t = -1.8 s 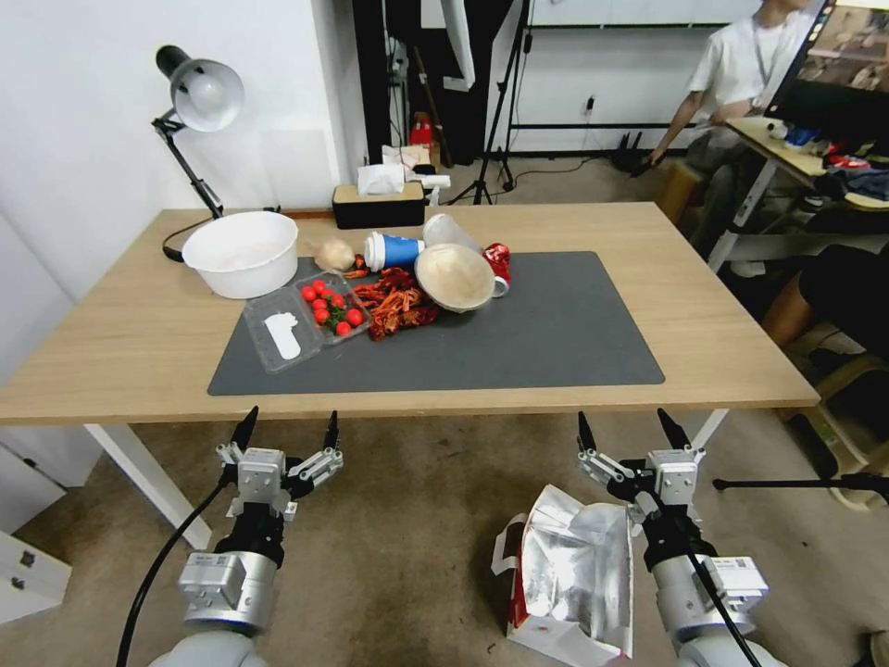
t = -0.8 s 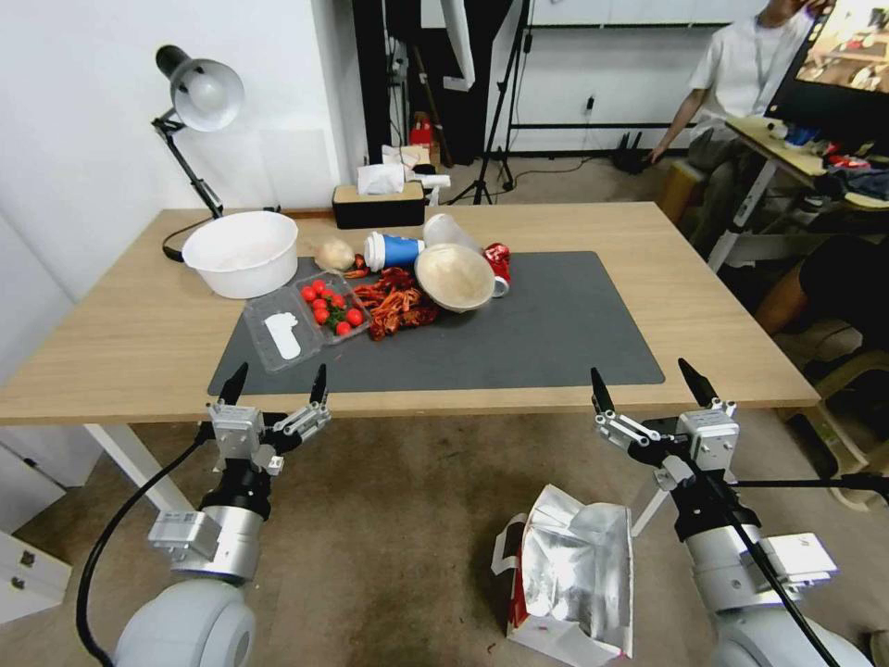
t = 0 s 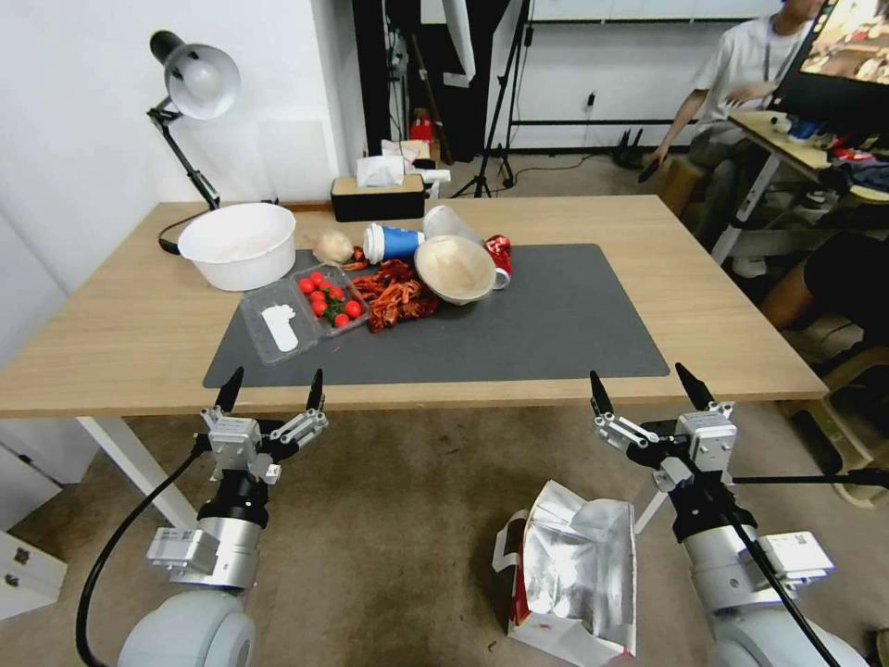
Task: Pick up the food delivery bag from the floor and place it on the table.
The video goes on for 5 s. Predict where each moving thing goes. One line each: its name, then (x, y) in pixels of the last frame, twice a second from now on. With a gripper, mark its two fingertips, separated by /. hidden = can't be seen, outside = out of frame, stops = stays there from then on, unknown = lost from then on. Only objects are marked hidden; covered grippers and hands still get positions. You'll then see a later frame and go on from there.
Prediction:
red and white delivery bag: (572, 575) (574, 573) (577, 571) (580, 568) (582, 565) (585, 562) (588, 559) (591, 556) (594, 553) (598, 550) (601, 547)
robot's left gripper: (246, 368)/(321, 371) (248, 372)/(322, 374) (252, 374)/(326, 377) (254, 376)/(329, 381) (256, 379)/(330, 383) (257, 379)/(332, 384) (261, 382)/(335, 388) (265, 381)/(339, 388) stops

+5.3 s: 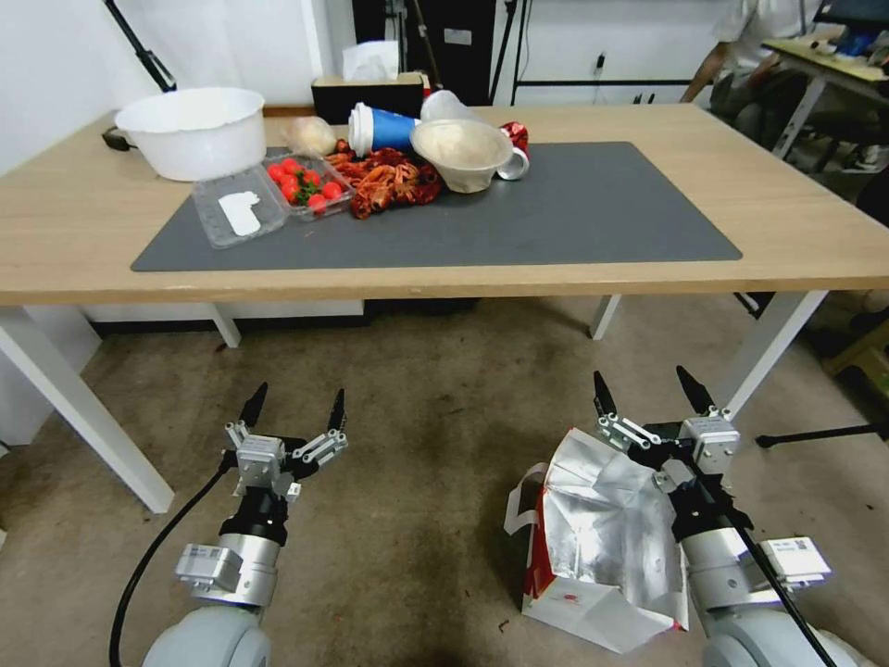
red and white delivery bag: (603, 545) (605, 540) (608, 536) (611, 531) (615, 527) (619, 524) stops
robot's right gripper: (679, 369)/(599, 374) (679, 368)/(599, 373) (678, 367)/(599, 372) (682, 364)/(602, 368) (683, 364)/(603, 368) (681, 361)/(602, 366) (686, 360)/(608, 364) (750, 374)/(668, 376) (799, 393)/(717, 394) (774, 414)/(702, 415) (738, 435)/(675, 434)

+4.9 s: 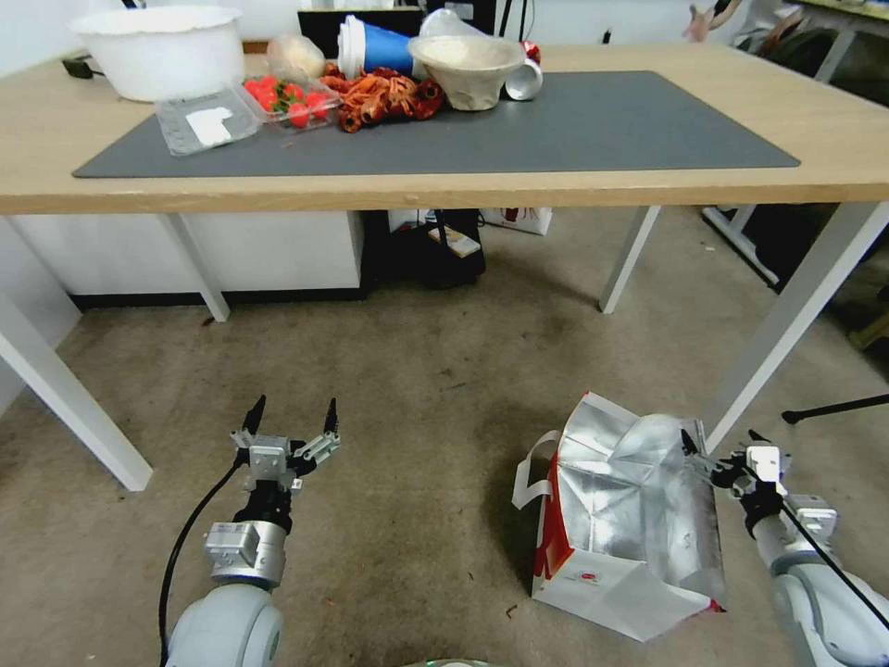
red and white delivery bag: (625, 520) (625, 520) (626, 518) (628, 517) (628, 511) (611, 511) (598, 509) (583, 506) (551, 502) (530, 509) (534, 514)
robot's left gripper: (268, 397)/(336, 399) (266, 398)/(335, 401) (265, 398)/(334, 401) (265, 398)/(334, 401) (258, 395)/(328, 397) (245, 390)/(318, 391) (252, 386)/(324, 390) (249, 381)/(322, 386) stops
robot's right gripper: (745, 434)/(681, 433) (717, 437)/(672, 435) (696, 439)/(685, 438) (690, 437)/(690, 436) (676, 417)/(675, 417) (648, 393)/(648, 393) (612, 368)/(612, 368) (588, 353)/(588, 353) (580, 349)/(579, 349) (581, 356)/(581, 356) (589, 362)/(589, 362)

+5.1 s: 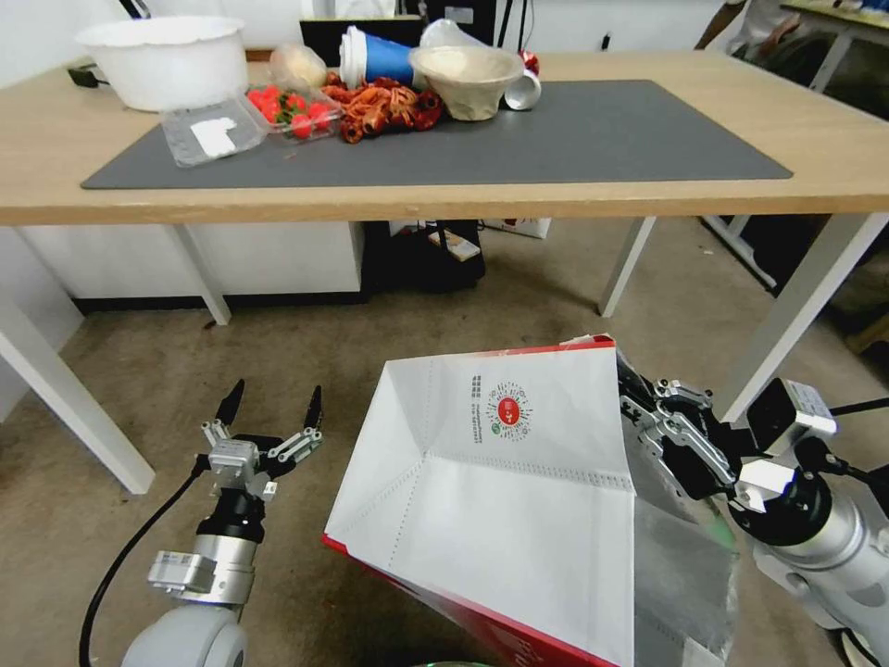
red and white delivery bag: (536, 514) (536, 521) (541, 524) (542, 524) (543, 523) (545, 524) (550, 526) (553, 528) (552, 524) (550, 518) (546, 516)
robot's right gripper: (590, 363)/(590, 363) (589, 371)/(589, 372) (595, 375)/(595, 375) (597, 374)/(597, 374) (599, 371)/(599, 372) (599, 374)/(599, 374) (607, 379)/(607, 380) (609, 378)/(609, 379) (605, 378)/(605, 379) (606, 370)/(606, 370) (600, 368)/(600, 368)

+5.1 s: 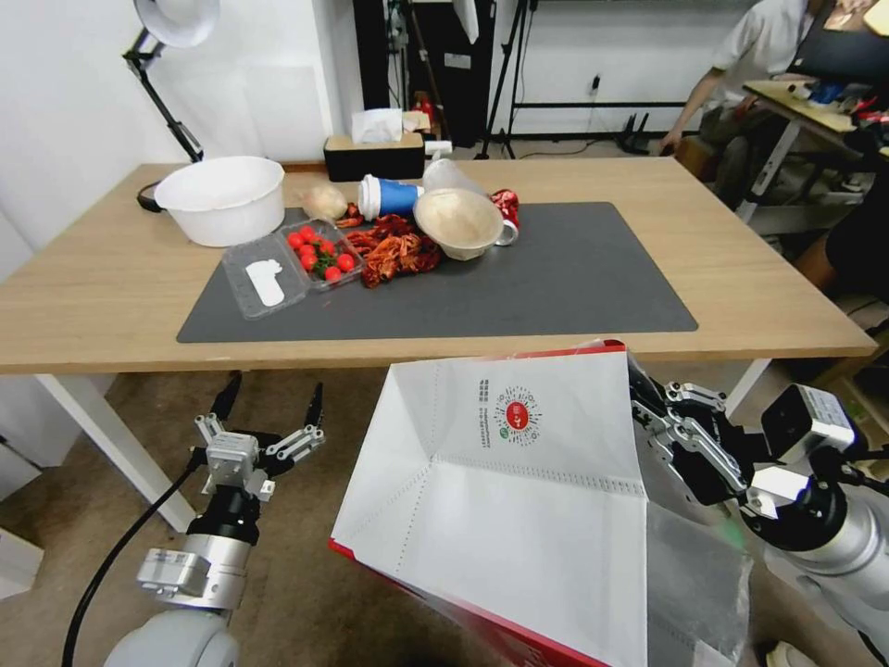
red and white delivery bag: (545, 516) (543, 516) (539, 516) (538, 514) (535, 504) (533, 457) (568, 374) (622, 306) (663, 263) (702, 248) (706, 228)
robot's left gripper: (244, 375)/(322, 384) (245, 376)/(323, 385) (247, 378)/(324, 387) (246, 374)/(324, 383) (245, 373)/(324, 382) (244, 375)/(324, 385) (254, 375)/(333, 387) (263, 378)/(341, 392) (268, 382)/(346, 396) stops
robot's right gripper: (600, 367)/(600, 368) (598, 368)/(598, 368) (597, 370)/(597, 371) (597, 370)/(597, 370) (596, 359)/(596, 359) (621, 291)/(620, 292) (704, 175)/(704, 175) (783, 94)/(783, 94) (848, 51)/(848, 50) (878, 90)/(878, 90) (863, 107)/(863, 107)

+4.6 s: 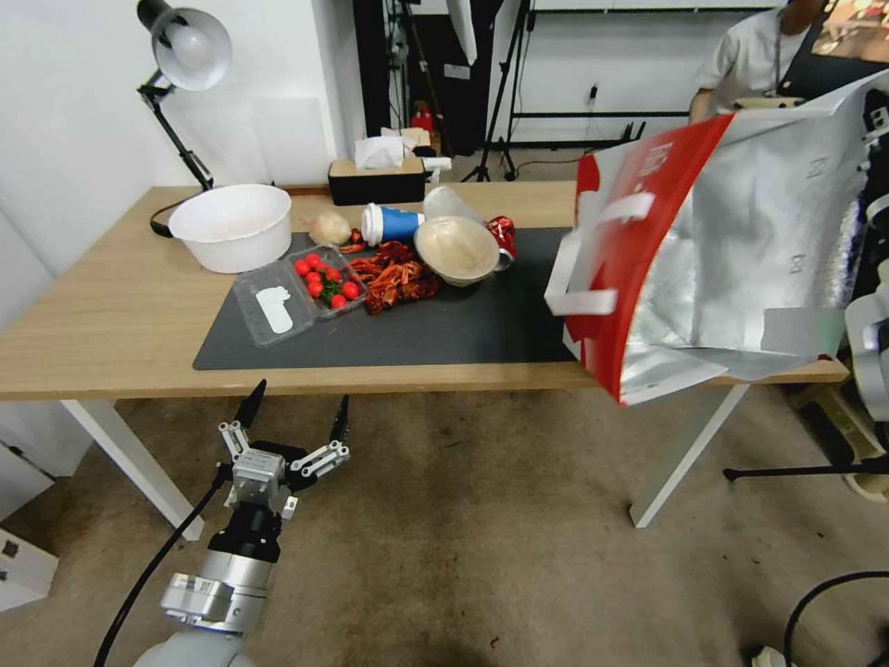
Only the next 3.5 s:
red and white delivery bag: (710, 246) (705, 224) (675, 215) (650, 211) stops
robot's left gripper: (269, 381)/(348, 397) (271, 380)/(350, 396) (272, 380)/(350, 396) (272, 380)/(349, 395) (265, 379)/(343, 393) (259, 386)/(336, 397) (262, 406)/(335, 416) (259, 411)/(331, 420)
robot's right gripper: (880, 93)/(880, 92) (860, 108)/(860, 107) (868, 105)/(846, 79) (868, 125)/(820, 92) (822, 200)/(748, 196) (744, 320)/(668, 321) (710, 369)/(639, 374) (699, 397)/(631, 400)

